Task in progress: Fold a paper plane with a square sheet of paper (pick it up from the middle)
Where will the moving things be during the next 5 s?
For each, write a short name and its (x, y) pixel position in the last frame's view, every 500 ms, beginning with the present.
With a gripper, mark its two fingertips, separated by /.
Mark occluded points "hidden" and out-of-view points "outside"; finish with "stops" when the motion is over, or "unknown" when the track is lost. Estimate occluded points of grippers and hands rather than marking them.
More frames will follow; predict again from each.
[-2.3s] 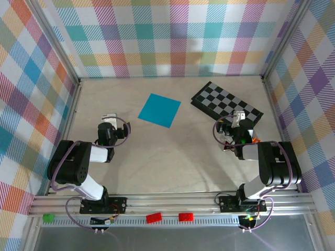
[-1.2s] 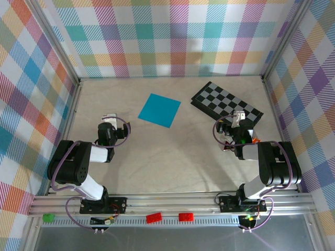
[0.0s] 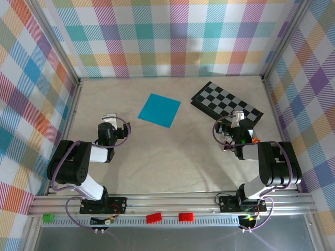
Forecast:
blue square paper sheet: (160, 110) (160, 110) (160, 110) (160, 110) (158, 113) (154, 134) (152, 147) (152, 148) (151, 149) (152, 149) (157, 155)
robot's left gripper: (108, 123)/(125, 123) (104, 126)/(122, 125) (112, 115)/(127, 110) (148, 102)/(160, 96) (157, 107)/(169, 103) (151, 130)/(165, 125) (146, 149)/(161, 144) (140, 146)/(156, 144) (146, 145)/(163, 148) (147, 150)/(163, 149) (147, 153)/(165, 152)
robot's right gripper: (220, 122)/(237, 121) (223, 115)/(241, 116) (216, 124)/(229, 130) (212, 126)/(223, 134) (213, 127)/(225, 136) (214, 130)/(226, 140) (209, 133)/(219, 143) (207, 136)/(216, 143) (209, 145)/(220, 153) stops

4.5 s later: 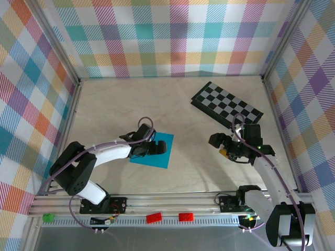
blue square paper sheet: (152, 149) (157, 155) (157, 155) (157, 155) (157, 155) (159, 154) (167, 149) (175, 149) (178, 150) (176, 154) (177, 154)
robot's left gripper: (147, 150)/(163, 149) (147, 153)/(165, 152) (146, 151)/(163, 156) (149, 152)/(166, 156) (149, 151)/(165, 155) (153, 151)/(165, 153) (162, 148)/(169, 147) (172, 145)/(178, 143) (173, 151)/(178, 149) (170, 152)/(175, 150) (169, 155)/(175, 153)
robot's right gripper: (209, 143)/(220, 150) (208, 144)/(218, 152) (204, 150)/(214, 157) (204, 151)/(215, 158) (204, 151)/(215, 158) (205, 144)/(218, 153) (208, 138)/(220, 149) (204, 133)/(214, 144) (198, 135)/(209, 145) (198, 139)/(211, 149) (201, 136)/(212, 143)

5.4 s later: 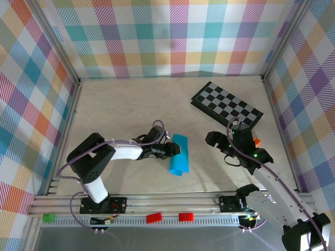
blue square paper sheet: (180, 155) (176, 155) (175, 156) (172, 156) (169, 157) (169, 157) (169, 157) (178, 157) stops
robot's left gripper: (174, 154)/(180, 152) (170, 154)/(176, 152) (166, 155)/(175, 153) (160, 154)/(170, 154) (158, 155)/(168, 156) (158, 156)/(167, 157) (158, 156)/(168, 157) (161, 153)/(170, 153) (169, 154)/(176, 153) stops
robot's right gripper: (208, 138)/(221, 143) (196, 143)/(206, 147) (192, 145)/(201, 149) (188, 146)/(195, 150) (182, 154)/(186, 156) (178, 156)/(179, 157) (176, 156)/(176, 156) (184, 155)/(184, 155) (185, 155)/(185, 156) (184, 155)/(185, 155) (194, 132)/(197, 134)

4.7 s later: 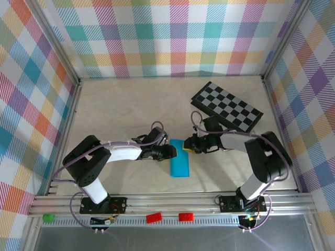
robot's right gripper: (184, 148)/(186, 149) (199, 138)/(202, 140) (200, 142)/(203, 144) (200, 144)/(203, 146) (199, 147)/(202, 149) (198, 147)/(201, 149) (198, 147)/(201, 150) (196, 150)/(197, 150) (186, 155)/(186, 155) (184, 158)/(184, 158) (183, 159)/(183, 159)

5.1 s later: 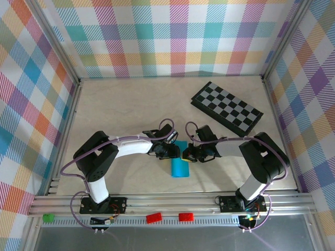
robot's left gripper: (169, 157)/(177, 156) (171, 147)/(174, 146) (180, 150)/(180, 150) (178, 153)/(178, 153) (172, 158)/(172, 158) (175, 150)/(175, 150) (171, 153)/(171, 153) (172, 147)/(172, 147) (171, 147)/(171, 147) (166, 139)/(166, 139) (172, 146)/(172, 146)

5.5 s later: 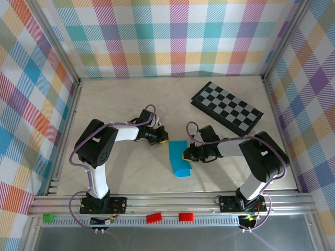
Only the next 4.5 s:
robot's left gripper: (168, 139)/(168, 139) (167, 136)/(167, 136) (177, 155)/(177, 155) (172, 160)/(172, 160) (170, 158)/(170, 158) (174, 164)/(174, 164) (169, 165)/(169, 165) (175, 167)/(175, 167) (167, 171)/(167, 171) (177, 165)/(177, 165)

